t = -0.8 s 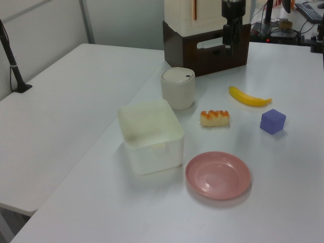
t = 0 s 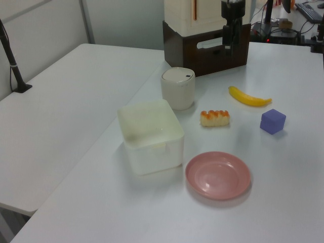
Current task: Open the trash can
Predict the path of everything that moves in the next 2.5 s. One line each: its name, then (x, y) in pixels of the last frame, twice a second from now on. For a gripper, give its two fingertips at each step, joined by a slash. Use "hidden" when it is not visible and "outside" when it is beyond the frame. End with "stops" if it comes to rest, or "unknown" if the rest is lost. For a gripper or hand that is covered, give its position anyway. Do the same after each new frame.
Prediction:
gripper: (235, 45)/(228, 54) (233, 49)/(229, 55) (224, 53)/(224, 53) (198, 60)/(198, 60) (186, 68)/(186, 69) (185, 74)/(185, 74)

